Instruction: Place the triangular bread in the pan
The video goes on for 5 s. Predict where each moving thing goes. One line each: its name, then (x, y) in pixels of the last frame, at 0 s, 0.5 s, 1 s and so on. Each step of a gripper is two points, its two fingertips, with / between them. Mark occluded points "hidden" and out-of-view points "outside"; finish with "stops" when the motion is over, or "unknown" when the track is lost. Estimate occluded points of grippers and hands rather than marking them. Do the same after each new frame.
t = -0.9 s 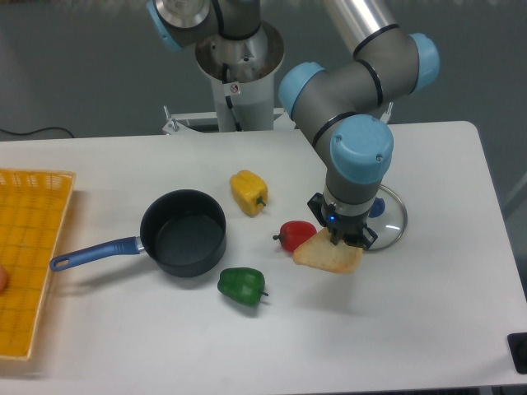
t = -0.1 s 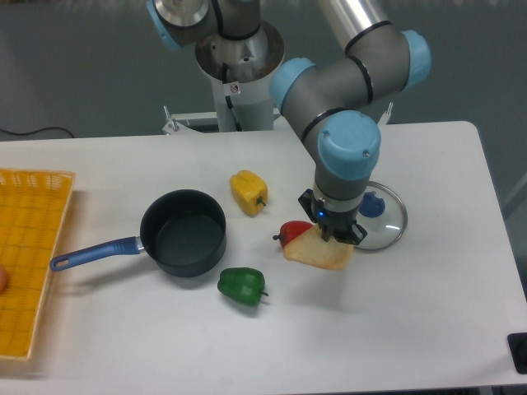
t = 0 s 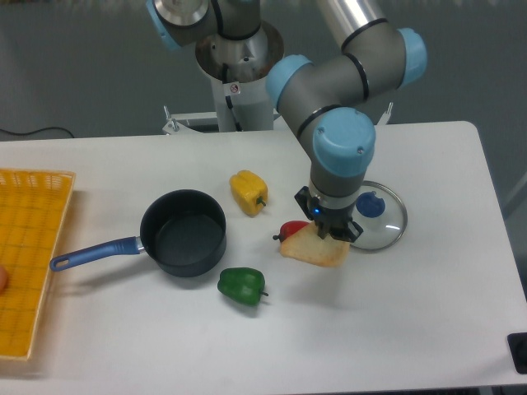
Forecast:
triangular bread slice: (317, 246) (291, 232) (246, 231) (219, 228) (197, 224) (181, 222) (185, 229) (188, 236) (190, 240) stops
gripper: (327, 241)/(327, 241) (300, 227)/(300, 227) (253, 228)/(253, 228) (213, 228)/(213, 228) (183, 226)/(183, 226) (187, 221)/(187, 221) (189, 227)/(189, 227) (189, 227)/(189, 227) (188, 227)/(188, 227) (190, 228)/(190, 228) (192, 229)/(192, 229)

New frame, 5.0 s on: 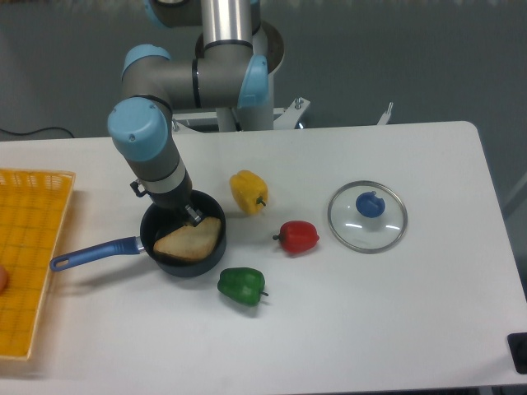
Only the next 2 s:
gripper: (192, 229)/(192, 229) (200, 238)/(191, 230) (235, 244)/(208, 224) (244, 250)/(209, 225) (260, 246)/(225, 219)

